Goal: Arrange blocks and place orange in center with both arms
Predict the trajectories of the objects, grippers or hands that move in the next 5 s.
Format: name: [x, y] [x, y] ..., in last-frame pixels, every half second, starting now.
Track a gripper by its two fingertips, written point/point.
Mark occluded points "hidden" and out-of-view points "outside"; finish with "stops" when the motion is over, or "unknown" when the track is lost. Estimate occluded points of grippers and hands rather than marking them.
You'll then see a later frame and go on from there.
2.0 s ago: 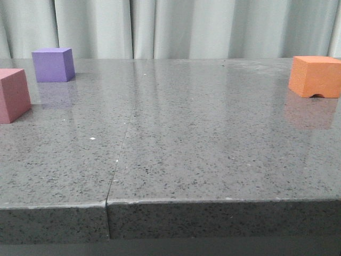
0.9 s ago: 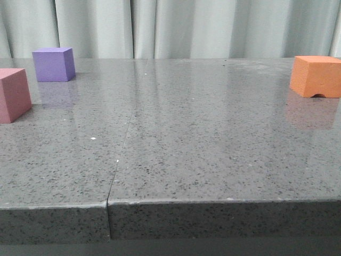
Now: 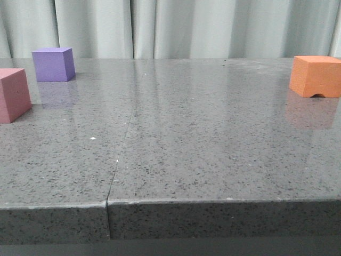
orange foam block: [316, 77] [316, 77] [316, 77] [317, 76] [319, 76] [312, 64] [258, 46] [201, 55] [185, 69] [182, 79] [182, 79]
robot's right gripper: outside outside [331, 25]/outside [305, 60]/outside [300, 76]/[339, 83] [301, 75]/[332, 80] [241, 41]/[268, 48] [178, 50]/[205, 60] [168, 66]/[197, 78] [165, 66]/[199, 80] [172, 27]/[208, 43]

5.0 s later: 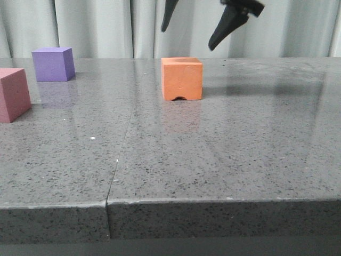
robot's right gripper: [171, 29]/[206, 45] outside outside outside outside outside stops

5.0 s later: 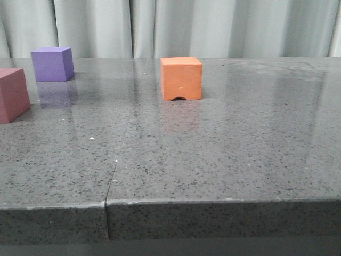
orange foam block: [182, 79] [182, 79] [182, 79] [180, 74] [171, 48] [126, 19] [59, 12] [43, 41] [27, 69] [32, 73] [34, 75]
robot's left gripper: outside outside/[168, 3] [169, 33]/[178, 44] [171, 44]/[180, 54] [172, 45]/[178, 52] outside outside outside/[21, 8] [1, 36]/[30, 37] [7, 39]/[38, 39] [1, 32]/[40, 31]

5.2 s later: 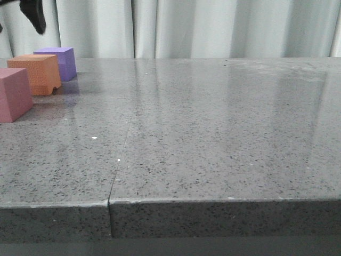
robot's left gripper: outside/[30, 4] outside outside outside outside outside outside outside stops

